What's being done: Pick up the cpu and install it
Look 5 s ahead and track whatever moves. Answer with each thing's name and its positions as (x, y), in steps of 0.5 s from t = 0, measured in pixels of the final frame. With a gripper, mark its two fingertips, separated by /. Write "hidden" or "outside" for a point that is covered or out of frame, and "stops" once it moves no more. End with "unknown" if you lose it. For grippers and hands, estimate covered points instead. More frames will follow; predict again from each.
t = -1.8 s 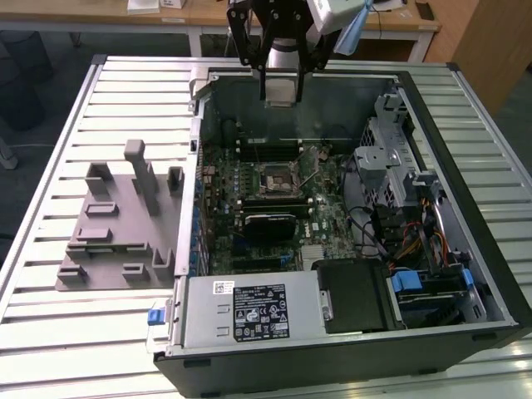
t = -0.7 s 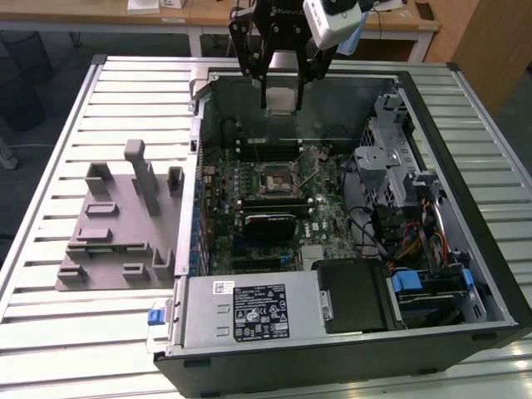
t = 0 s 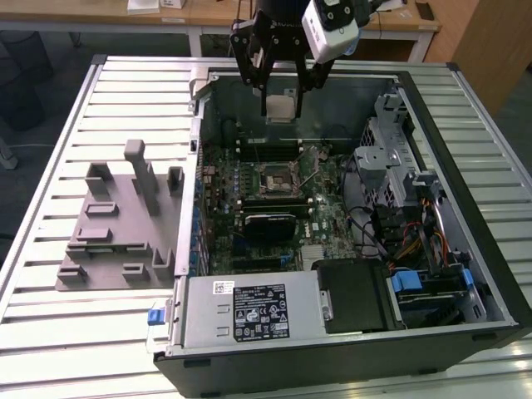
silver square CPU: (280, 108) (280, 113) (280, 117) (280, 121) (280, 124) (279, 126) (279, 128) (278, 129) (278, 130) (278, 132) (278, 135)
gripper: (286, 144)/(251, 144) (286, 147)/(252, 148) (285, 151)/(252, 151) (285, 155)/(253, 155) (285, 158)/(253, 158) (285, 160)/(253, 160) (284, 162)/(253, 162) (284, 162)/(253, 162) (283, 162)/(253, 163) (283, 163)/(253, 164) (282, 167)/(253, 167)

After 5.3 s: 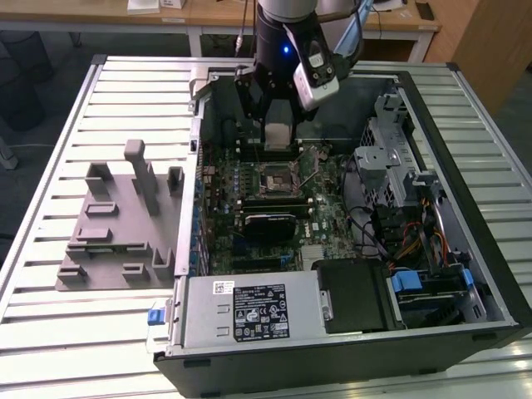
silver square CPU: (278, 136) (277, 137) (277, 138) (277, 139) (277, 141) (278, 142) (279, 145) (280, 147) (281, 150) stops
gripper: (282, 168)/(253, 169) (282, 169)/(252, 170) (282, 170)/(252, 170) (282, 171)/(252, 171) (282, 172)/(253, 172) (282, 174)/(254, 174) (284, 176)/(256, 176) (287, 178)/(259, 179) (288, 181)/(260, 181) stops

